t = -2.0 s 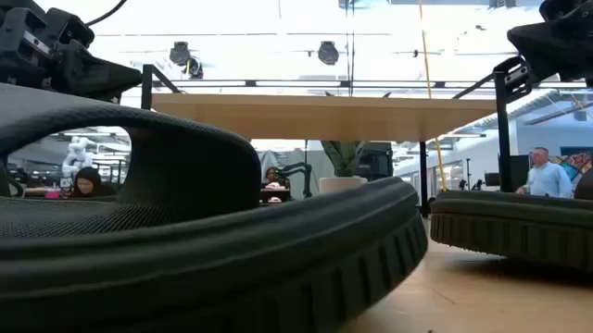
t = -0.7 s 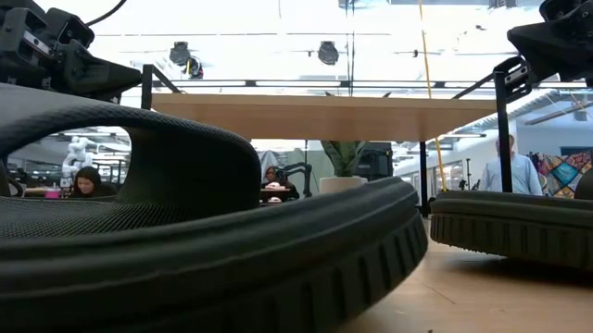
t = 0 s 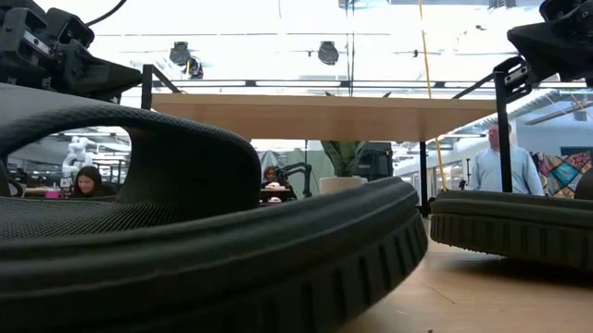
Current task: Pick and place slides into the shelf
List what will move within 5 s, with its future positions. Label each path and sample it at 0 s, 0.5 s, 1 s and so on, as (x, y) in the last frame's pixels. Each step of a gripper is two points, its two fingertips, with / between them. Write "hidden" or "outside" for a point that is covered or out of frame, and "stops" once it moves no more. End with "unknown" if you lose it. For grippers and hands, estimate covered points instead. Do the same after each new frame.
robot's left gripper: (143, 78)/(140, 76) (143, 78)/(140, 76) (143, 78)/(140, 76) (143, 78)/(140, 76) (143, 78)/(140, 76) (143, 73)/(141, 71) (142, 36)/(140, 34) (148, 40)/(147, 40) stops
robot's right gripper: (511, 35)/(511, 35) (511, 35)/(511, 35) (511, 35)/(511, 35) (511, 34)/(511, 34) (511, 34)/(511, 34) (506, 32)/(506, 32) (507, 30)/(507, 30) (505, 31)/(505, 31) (505, 25)/(505, 25) outside (488, 3)/(480, 18)

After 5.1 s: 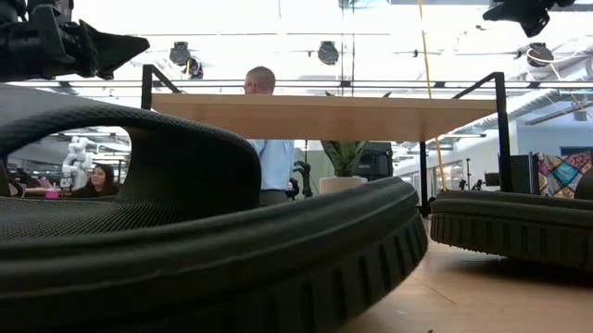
black slide sandal: (589, 203) (589, 203) (589, 203) (589, 203) (589, 203) (589, 203) (589, 203) (589, 203) (589, 203) (589, 201) (587, 180)
robot's left gripper: (150, 44)/(149, 43) (150, 45)/(149, 44) (153, 55)/(153, 54) (153, 58)/(153, 58) (154, 65)/(154, 65) (154, 67)/(154, 66) (155, 71)/(154, 71) stops
robot's right gripper: (490, 4)/(482, 21) (555, 44)/(538, 64) outside outside/(580, 146) outside/(589, 153) outside outside outside outside outside outside

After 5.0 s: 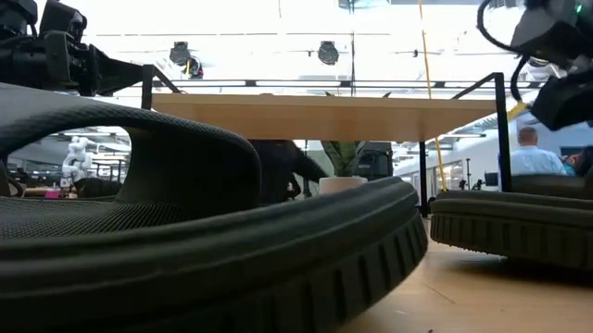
black slide sandal: (587, 180) (576, 103) (569, 56) (519, 12) (479, 13) (452, 31) (424, 50) (417, 63) (423, 71) (427, 62) (432, 54)
robot's right gripper: outside outside outside outside outside outside (414, 29)/(414, 30) (417, 34)/(417, 35) (414, 66)/(414, 67) (411, 82)/(411, 82) (425, 47)/(425, 48)

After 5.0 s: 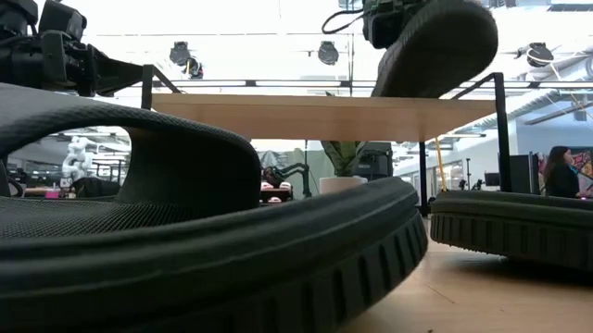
black slide sandal: (432, 54) (423, 69) (419, 76) (418, 78) (412, 84) (412, 85) (412, 85) (411, 85) (410, 84) (414, 80) (414, 81)
robot's left gripper: (154, 73)/(153, 73) (154, 75)/(153, 74) (154, 78)/(153, 78) (154, 78)/(153, 78) (154, 78)/(153, 78) (154, 78)/(153, 78) (154, 80)/(153, 79) (153, 78)/(152, 78) (152, 79)/(151, 78) (157, 88)/(156, 87) (172, 93)/(172, 92)
robot's right gripper: (425, 47)/(425, 48) (408, 65)/(409, 66) (406, 89)/(406, 89) (404, 79)/(406, 101) (402, 74)/(402, 102) (396, 71)/(397, 98) (388, 83)/(390, 111) (391, 85)/(392, 108) (399, 88)/(403, 110) (403, 82)/(407, 107) (398, 77)/(401, 102)

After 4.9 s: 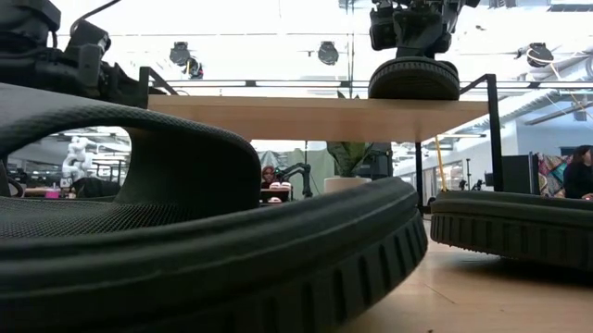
robot's left gripper: (169, 96)/(169, 96) (181, 98)/(181, 97) (182, 98)/(182, 97) (182, 99)/(182, 98) (182, 99)/(182, 99) (182, 101)/(181, 101) stops
robot's right gripper: (400, 78)/(403, 103) (394, 78)/(396, 102) (396, 90)/(398, 108) (396, 87)/(394, 104) (404, 69)/(402, 103) (392, 66)/(396, 103) (392, 67)/(397, 97) (404, 30)/(398, 52) (357, 34)/(357, 35) (348, 63)/(348, 63) (361, 85)/(361, 85)

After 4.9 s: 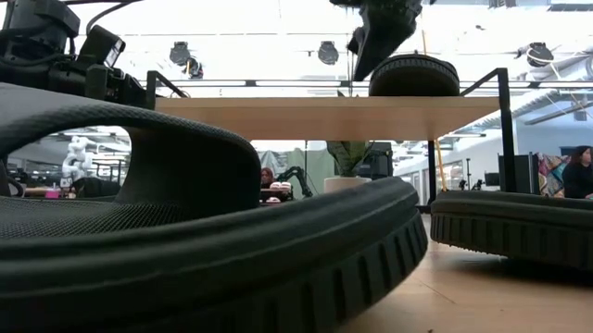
robot's left gripper: (181, 104)/(181, 104) (181, 105)/(181, 105) (181, 102)/(181, 103) (181, 103)/(181, 104) (181, 103)/(181, 103) (181, 103)/(181, 103) (181, 102)/(181, 102) (182, 92)/(182, 92) (174, 70)/(174, 70) (161, 31)/(161, 31) (156, 24)/(155, 24)
robot's right gripper: (359, 80)/(359, 80) (367, 81)/(367, 81) outside outside (519, 72)/(519, 72) (490, 101)/(490, 101) (493, 122)/(493, 122) (488, 53)/(488, 53) outside (479, 8)/(479, 8) (503, 5)/(503, 5)

